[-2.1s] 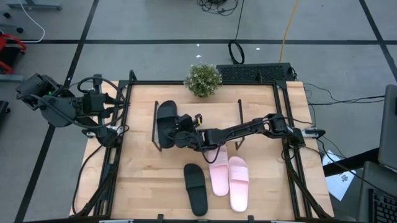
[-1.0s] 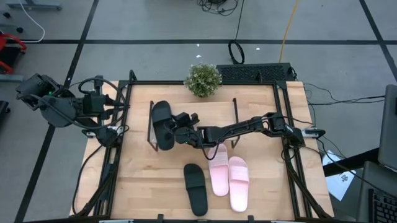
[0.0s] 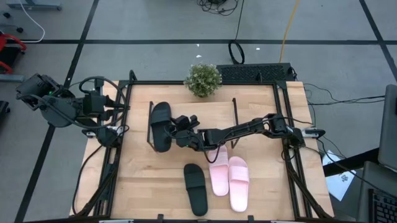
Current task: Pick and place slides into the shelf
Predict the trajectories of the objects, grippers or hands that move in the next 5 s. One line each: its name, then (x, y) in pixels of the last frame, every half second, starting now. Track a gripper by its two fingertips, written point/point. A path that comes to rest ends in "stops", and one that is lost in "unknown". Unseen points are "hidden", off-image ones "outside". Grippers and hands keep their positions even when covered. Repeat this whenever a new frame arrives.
robot's left gripper: (131, 108)/(131, 109) (131, 108)/(131, 109) (131, 108)/(131, 109) (131, 108)/(131, 109) (131, 108)/(131, 109) (131, 108)/(131, 109) (131, 108)/(131, 109) (131, 108)/(131, 109) (131, 108)/(131, 109) (132, 120)/(132, 121) (149, 160)/(149, 161)
robot's right gripper: (167, 120)/(170, 118) (167, 120)/(170, 118) (168, 121)/(171, 119) (168, 121)/(171, 119) (169, 122)/(172, 120) (168, 121)/(172, 119) (167, 123)/(170, 121) (166, 124)/(171, 121) (165, 124)/(170, 120) (176, 132)/(180, 127) (209, 123)/(212, 118)

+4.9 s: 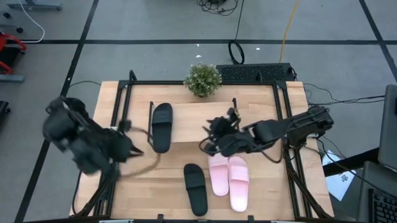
robot's left gripper: (144, 153)/(144, 155) (176, 186)/(176, 187) (189, 206)/(189, 207) (194, 198)/(194, 199) (197, 190)/(197, 192) (192, 184)/(194, 193) (194, 190)/(195, 198) (193, 187)/(196, 194) (193, 184)/(195, 192) (192, 182)/(195, 189) (187, 177)/(190, 181)
robot's right gripper: (203, 126)/(207, 121) (223, 123)/(226, 118) (227, 128)/(229, 123) (231, 131)/(232, 125) stops

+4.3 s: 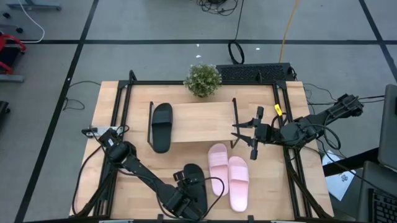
black slide sandal: (196, 189) (195, 193) (194, 198) (193, 203) (192, 198) (193, 155) (194, 120) (189, 122) (188, 123) (191, 126) (190, 127)
robot's left gripper: (192, 184)/(194, 191) (190, 180)/(193, 187) (188, 180)/(188, 180) (183, 190)/(184, 190) (185, 183)/(185, 183) (186, 139)/(186, 139) (189, 105)/(189, 105) (184, 111)/(184, 111) (185, 112)/(185, 112) (185, 114)/(185, 114) (184, 115)/(184, 115)
robot's right gripper: (231, 132)/(232, 126) (231, 132)/(232, 126) (231, 132)/(232, 126) (231, 132)/(232, 126) (233, 124)/(235, 118) (236, 113)/(239, 108) (240, 107)/(244, 102) (240, 102)/(245, 97) stops

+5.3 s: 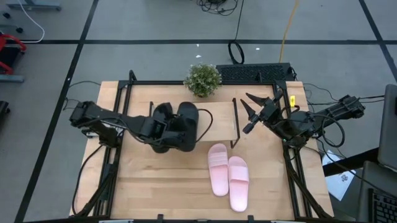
black slide sandal: (187, 126) (185, 126) (182, 126) stops
robot's left gripper: (182, 115)/(182, 115) (179, 116)/(179, 116) (179, 116)/(179, 116) (179, 118)/(179, 118) (177, 118)/(177, 118) (176, 117)/(176, 118) (176, 118)/(176, 119) (175, 116)/(176, 120) stops

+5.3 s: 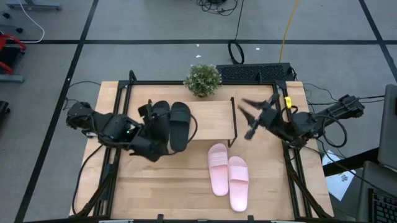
robot's left gripper: (168, 119)/(171, 129) (162, 140)/(165, 151) (157, 151)/(160, 161) (155, 154)/(158, 165) (156, 153)/(159, 164) stops
robot's right gripper: (238, 105)/(242, 99) (228, 150)/(229, 144) (231, 179)/(231, 173) (242, 193)/(241, 187) (246, 187)/(245, 181) (243, 183)/(243, 177) (242, 184)/(242, 178) (241, 185)/(241, 179) (241, 183)/(241, 177) (240, 185)/(240, 179) (243, 178)/(242, 173)

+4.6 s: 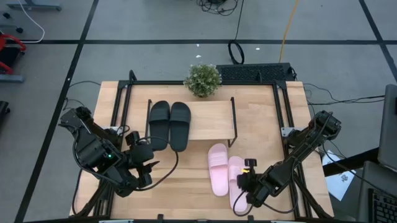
pink slide sandal: (238, 183) (238, 181) (239, 179) (239, 182) (239, 187) (236, 182) (221, 138) (219, 119) (220, 118) (221, 119) (221, 121)
robot's right gripper: (240, 185)/(240, 179) (242, 178)/(242, 172) (242, 176)/(243, 172) (243, 174)/(243, 174) (245, 184)/(245, 184) (238, 174)/(238, 174) (223, 128)/(223, 128) (223, 108)/(223, 108) (224, 108)/(224, 108) (224, 109)/(224, 109) (224, 112)/(224, 112)

